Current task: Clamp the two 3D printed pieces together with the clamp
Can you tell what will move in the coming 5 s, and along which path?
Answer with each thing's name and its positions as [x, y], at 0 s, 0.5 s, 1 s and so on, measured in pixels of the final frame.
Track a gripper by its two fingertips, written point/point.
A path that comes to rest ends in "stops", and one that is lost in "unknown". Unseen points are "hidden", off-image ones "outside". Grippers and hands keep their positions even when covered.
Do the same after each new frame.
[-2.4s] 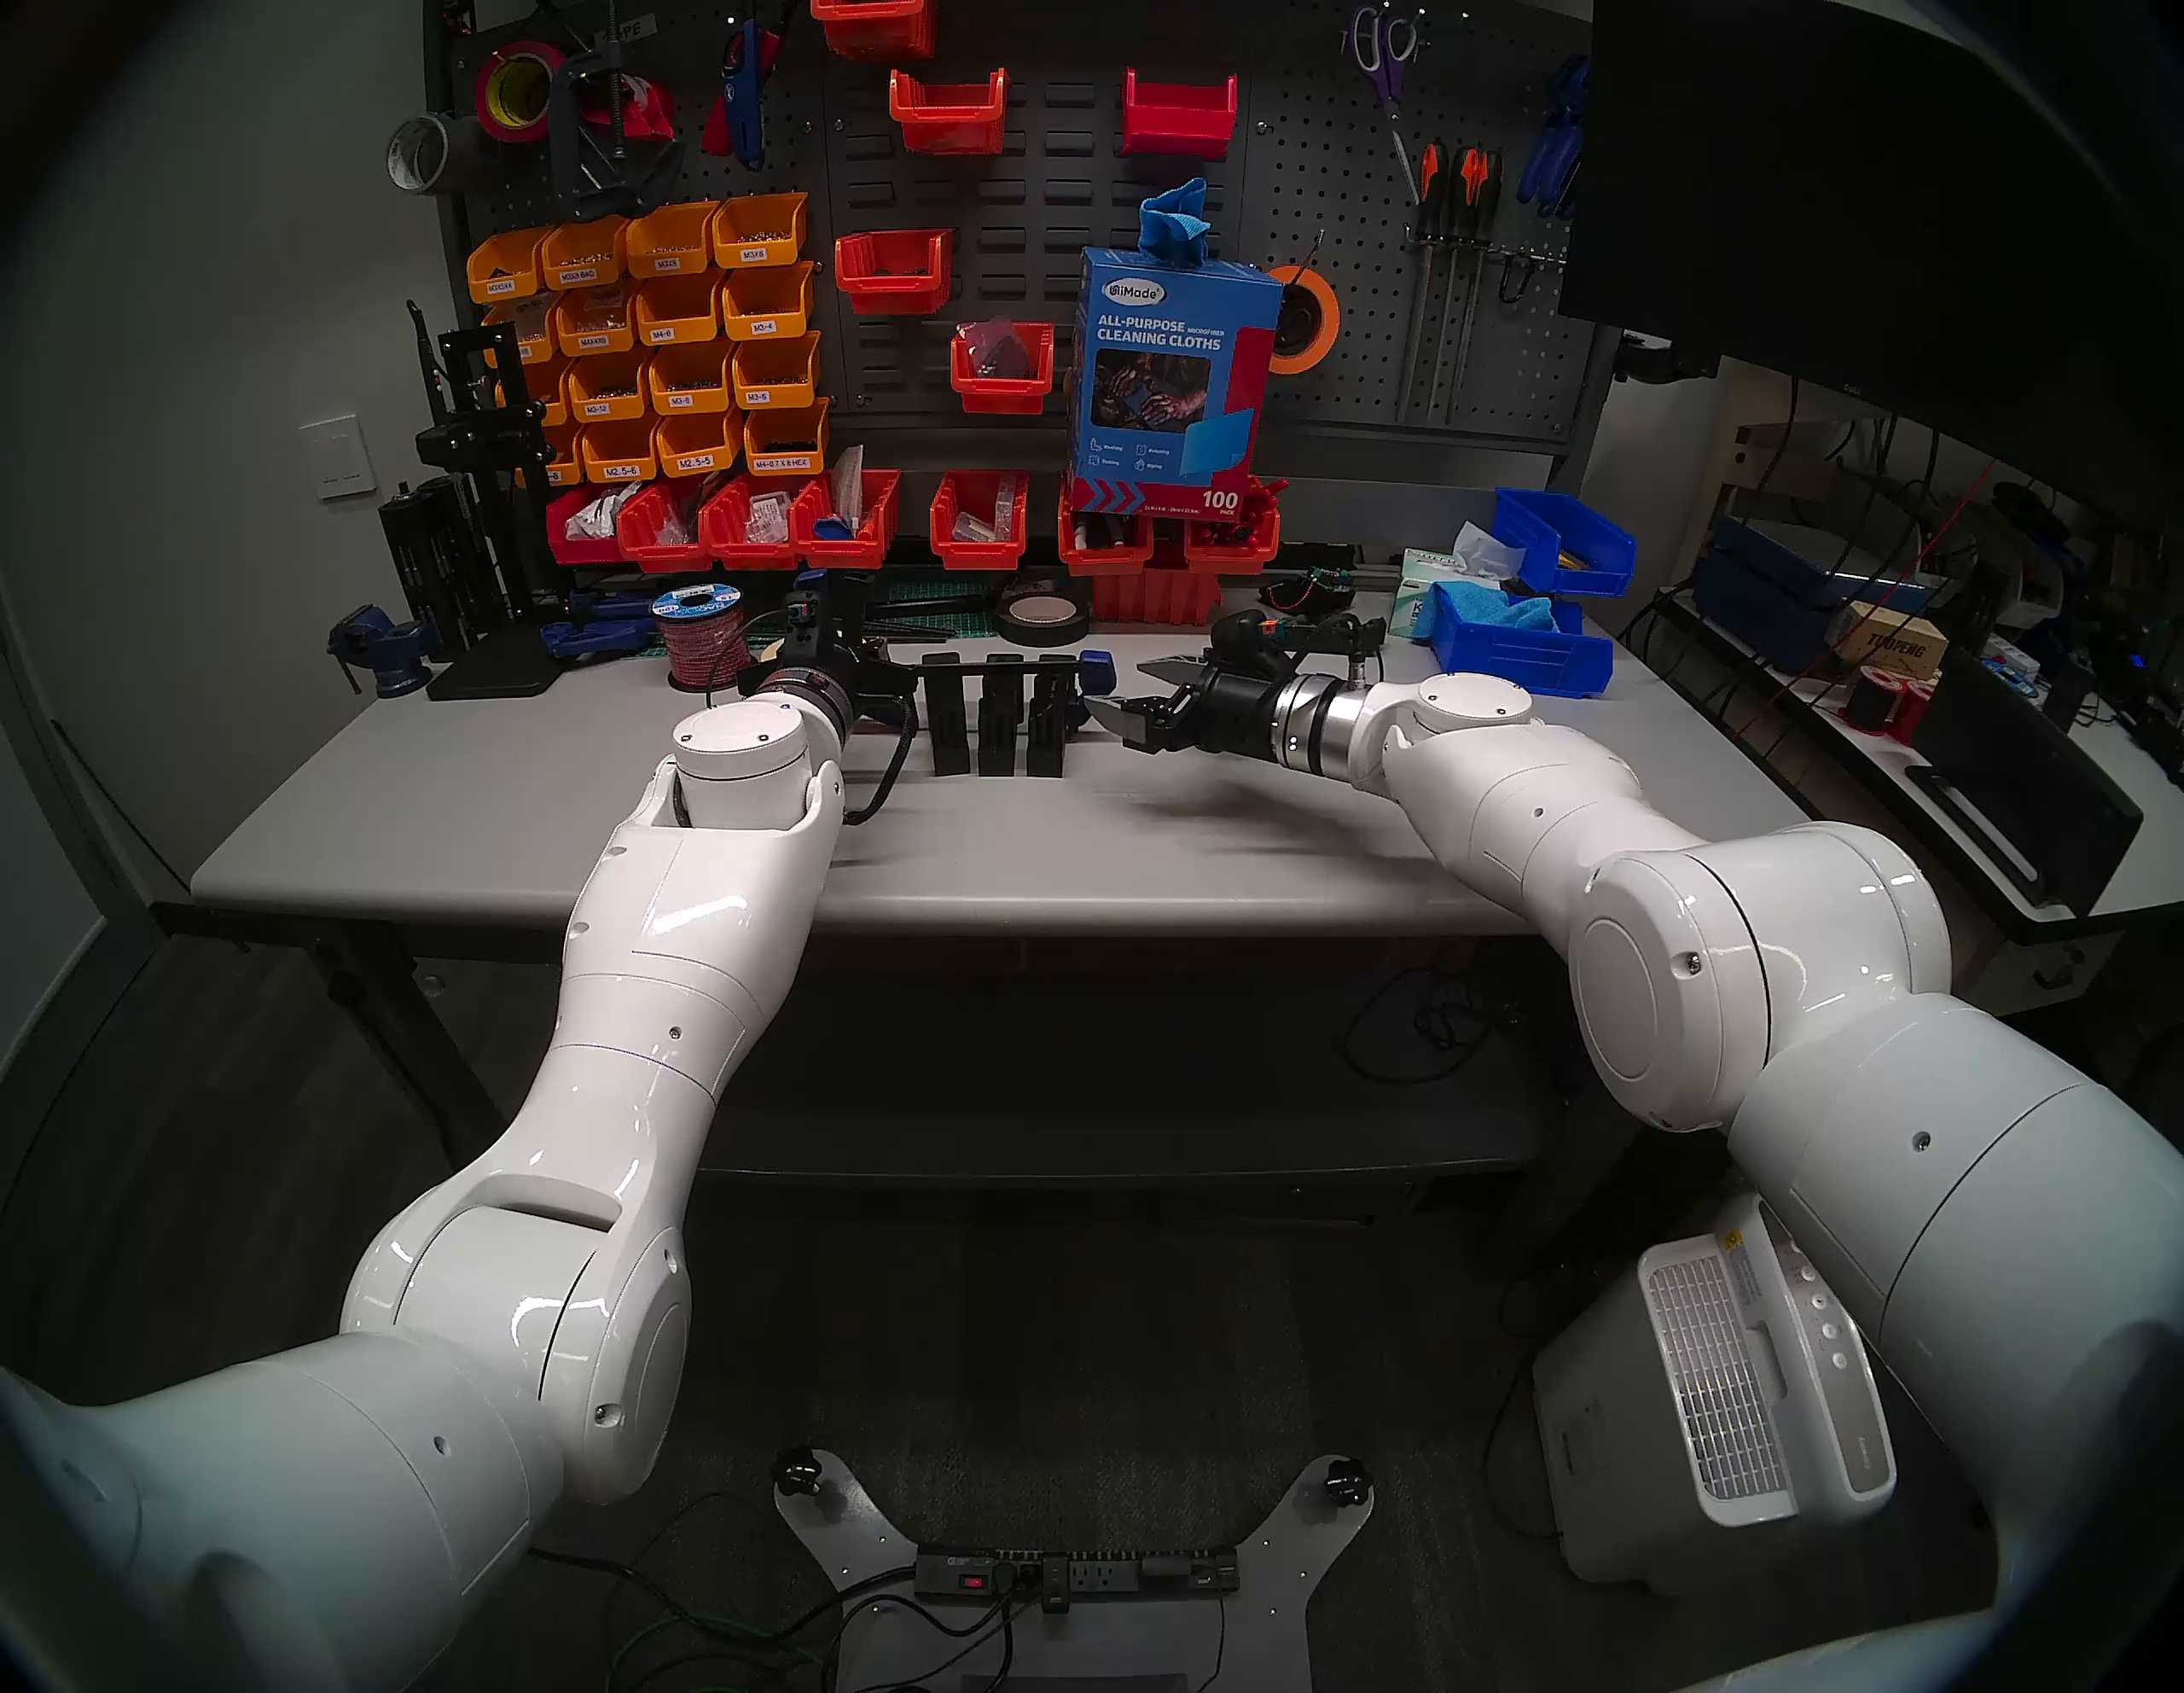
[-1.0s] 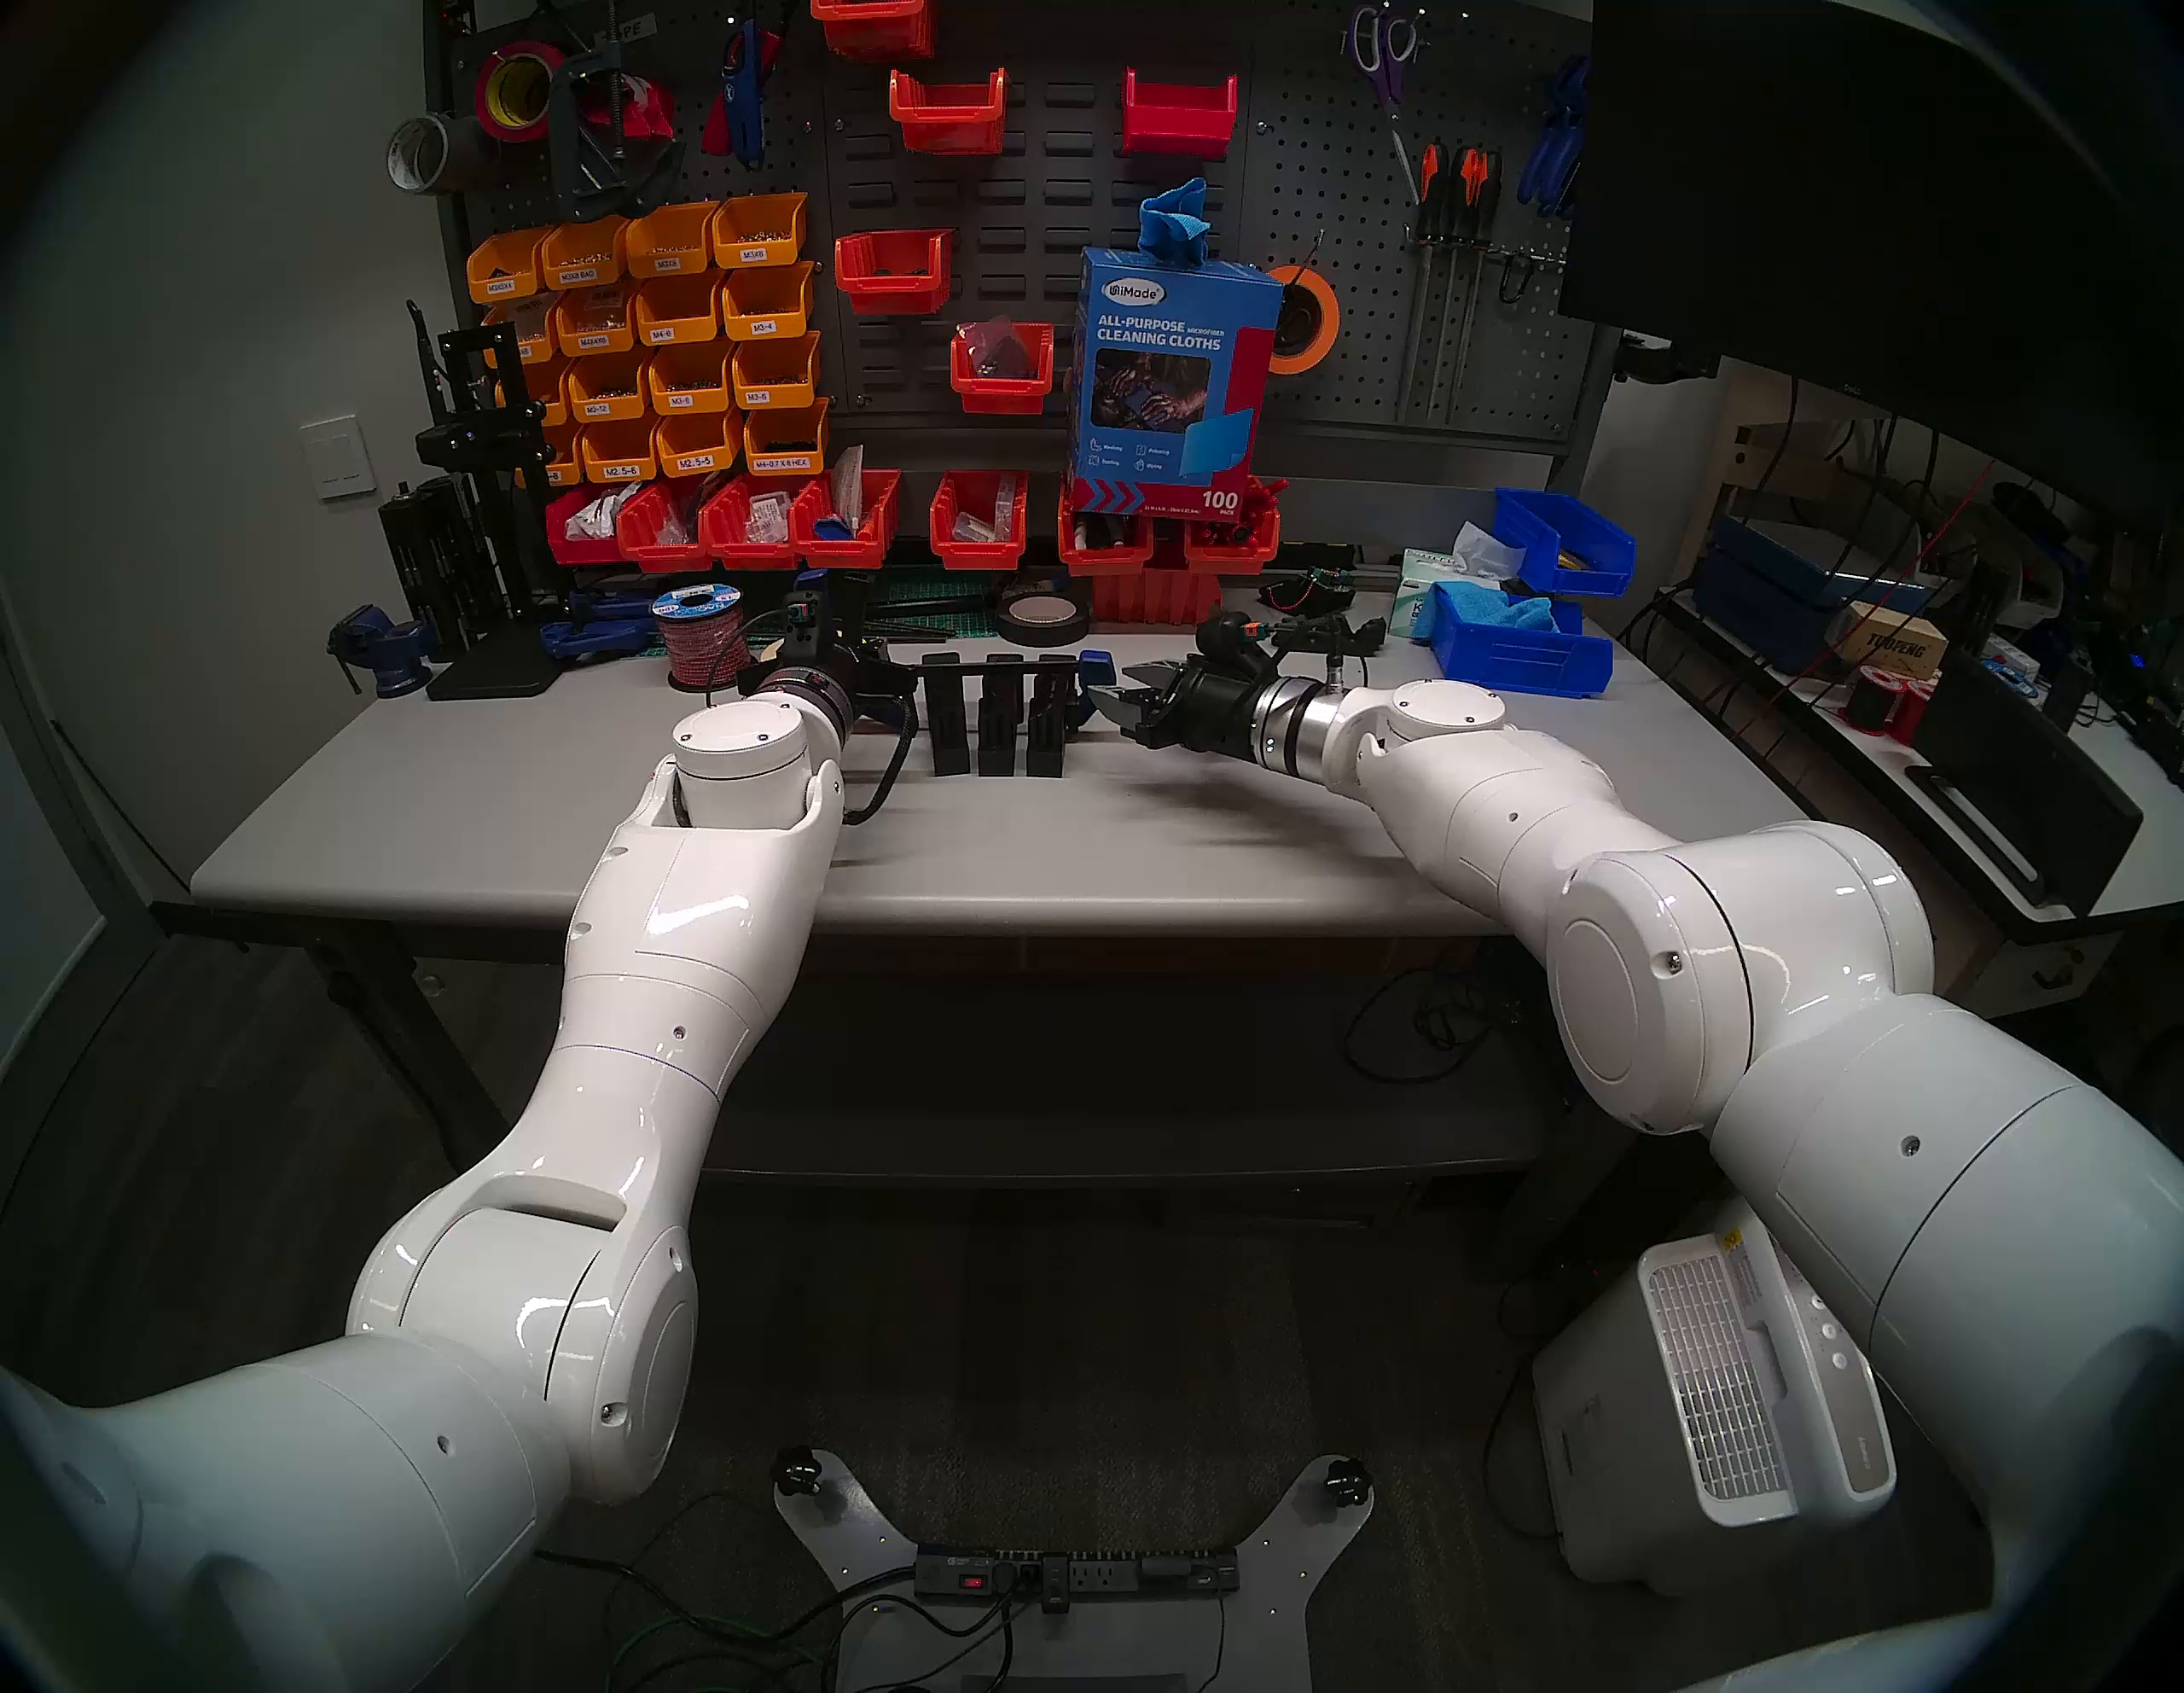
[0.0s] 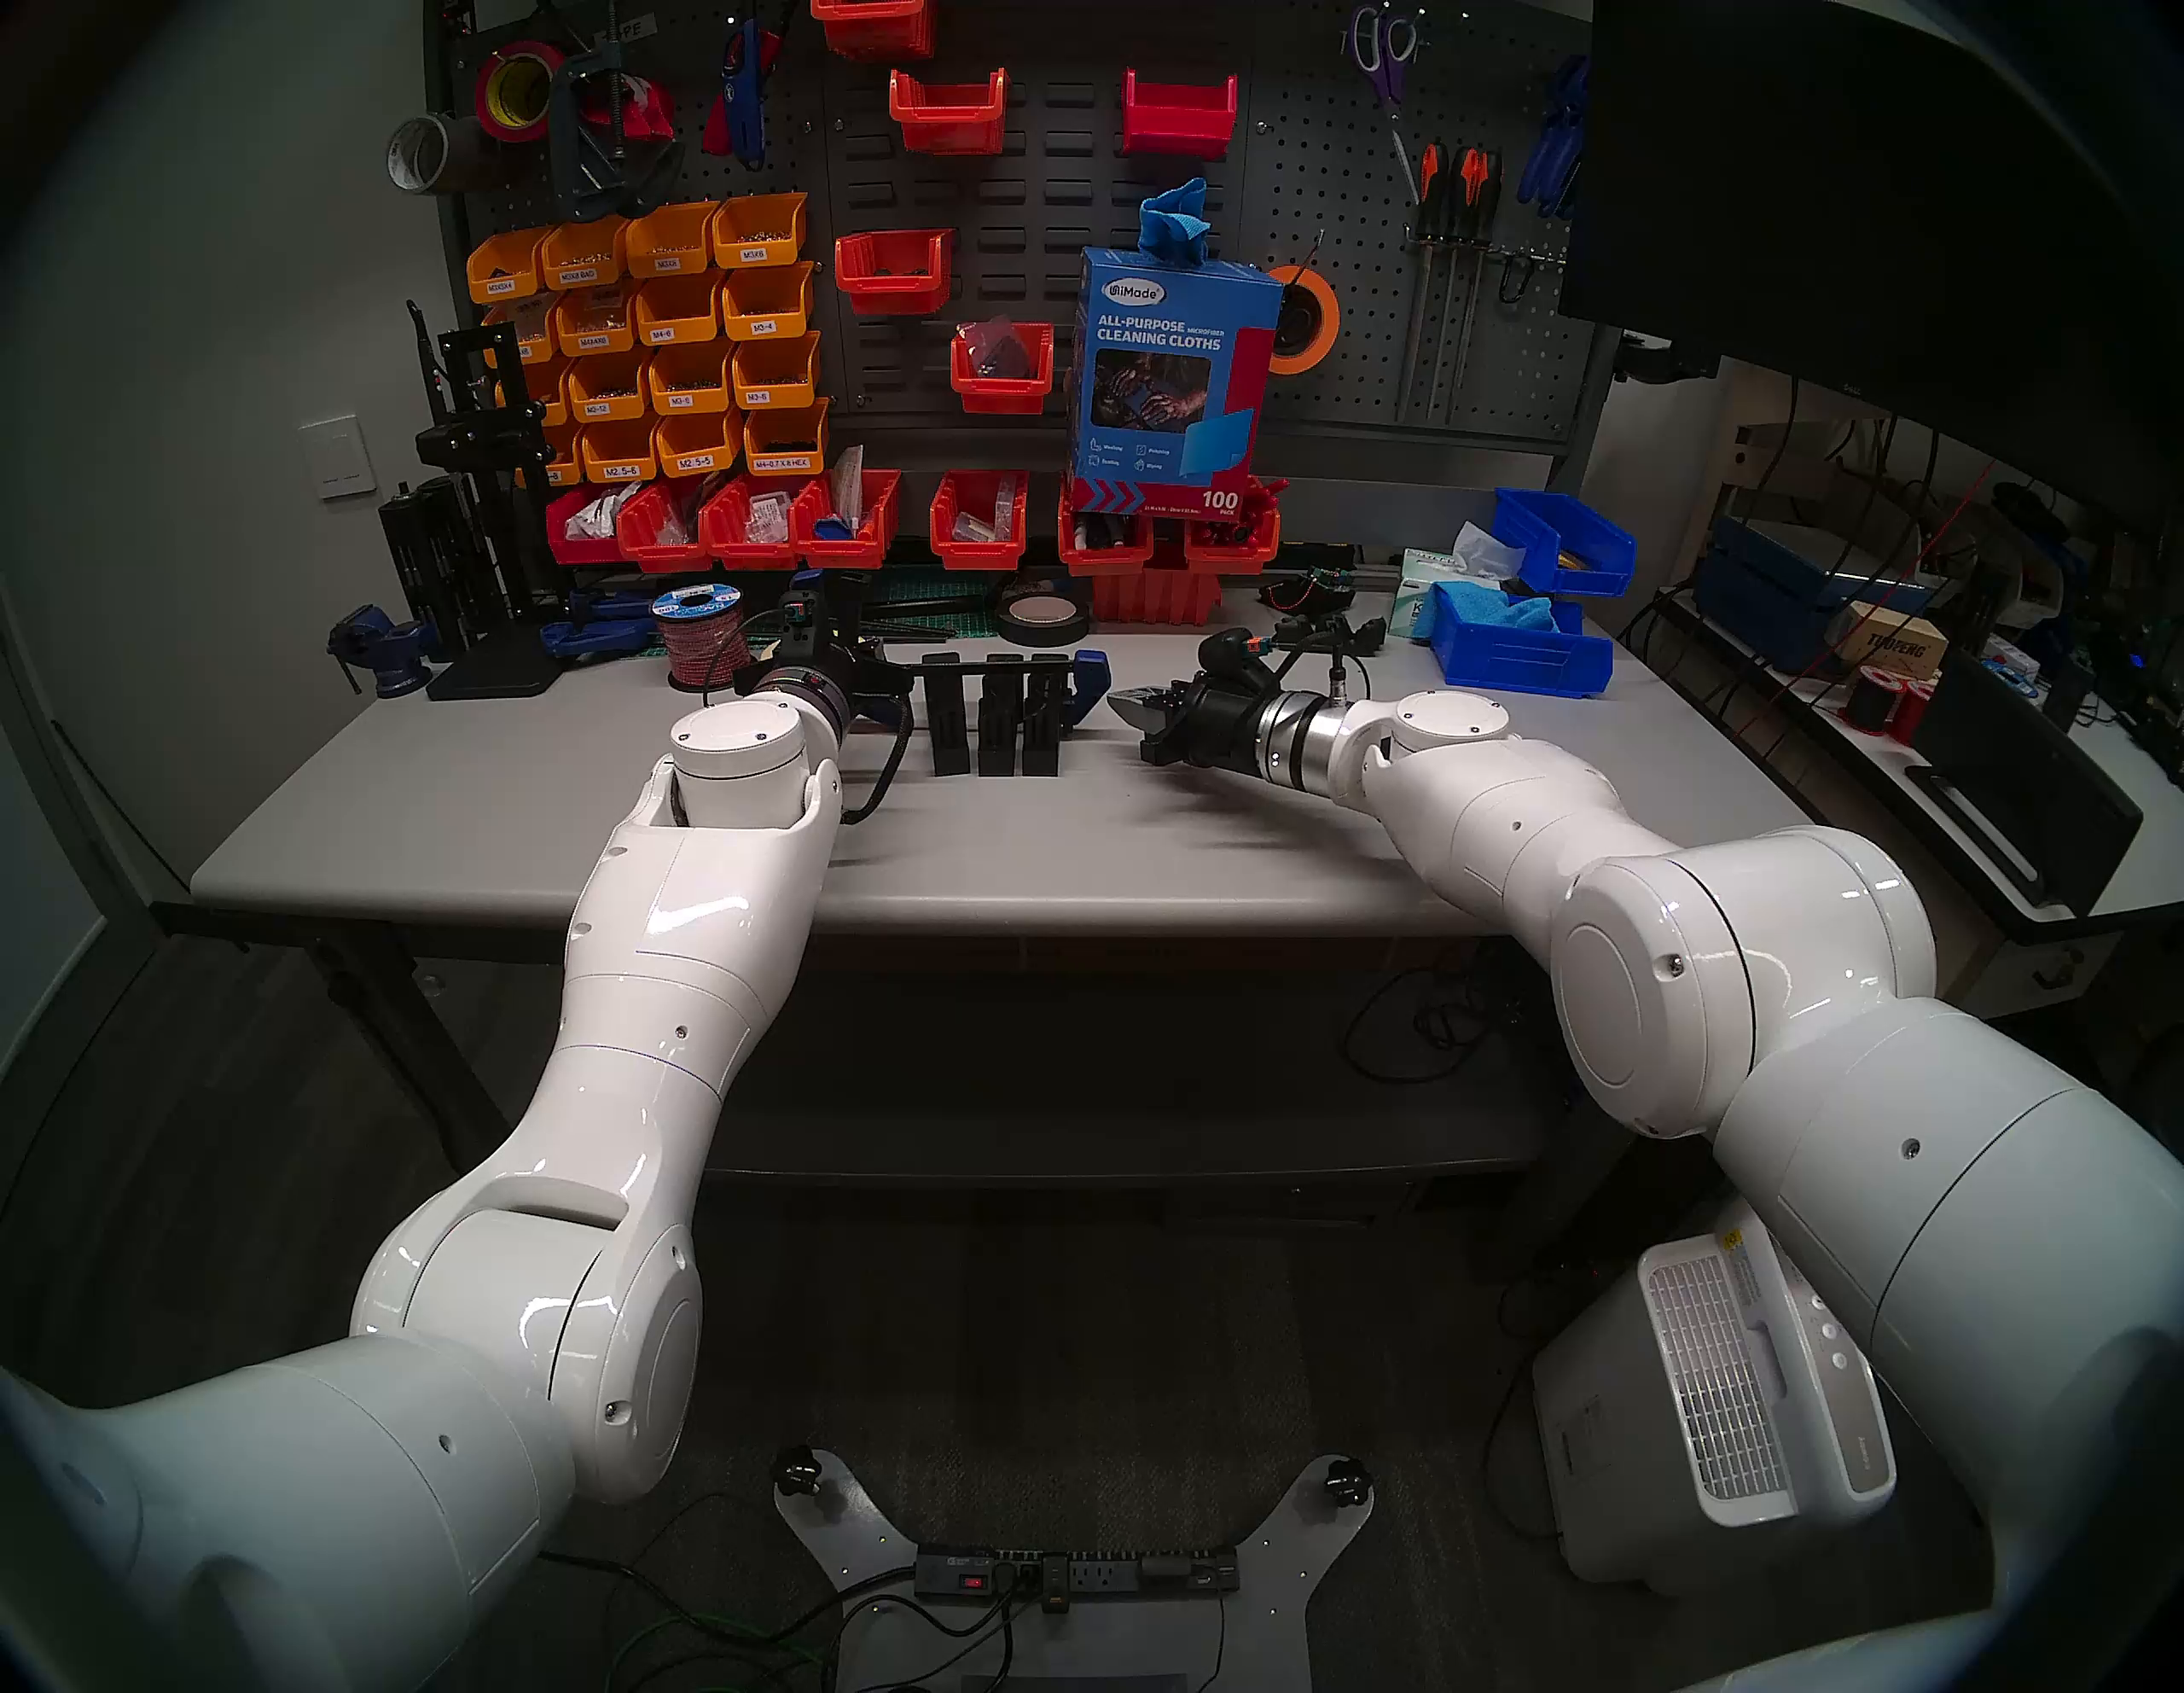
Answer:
robot's right gripper: [1144, 707]/[1142, 708] [1164, 696]/[1115, 726] [1144, 690]/[1092, 723] [1140, 680]/[1086, 713] [1125, 687]/[1109, 696] [1127, 692]/[1119, 697] [1131, 692]/[1126, 695] stops

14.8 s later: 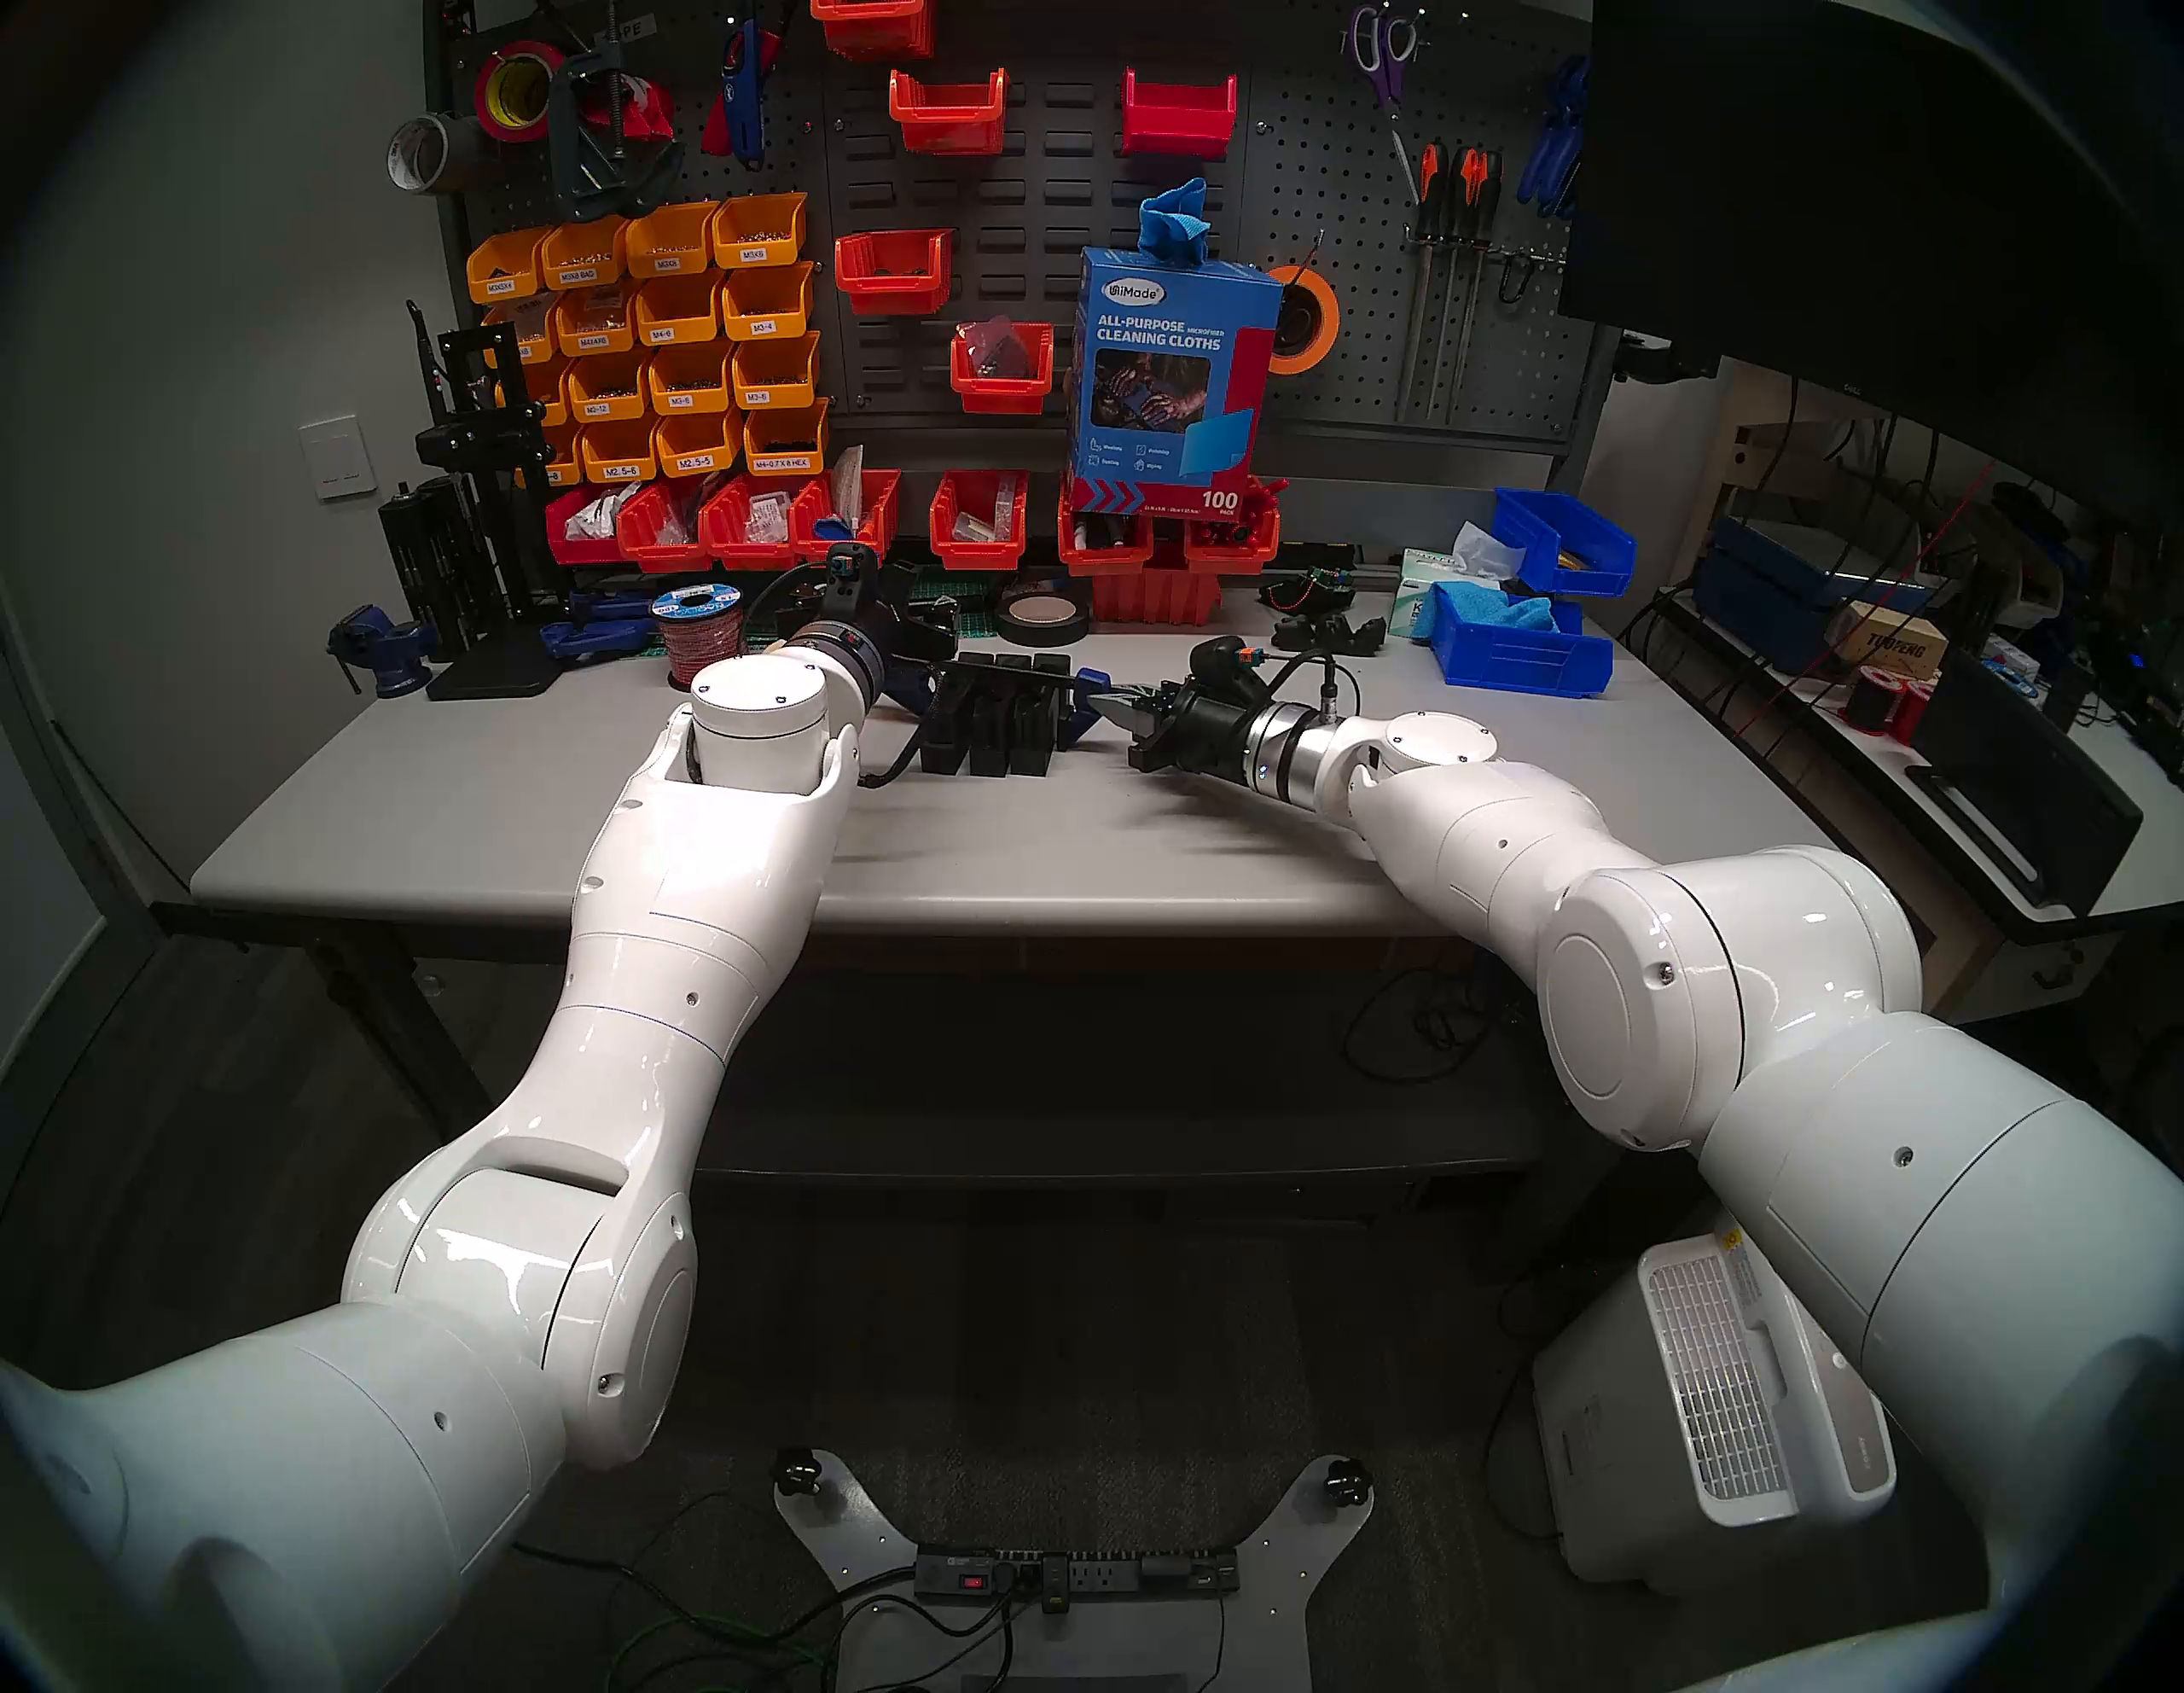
robot's left gripper: [844, 600]/[932, 612] [835, 607]/[921, 626] [827, 612]/[912, 632] [822, 620]/[908, 641] [806, 634]/[891, 655] [811, 647]/[895, 667] [807, 642]/[892, 661] [807, 625]/[891, 645] [823, 621]/[907, 643] stops

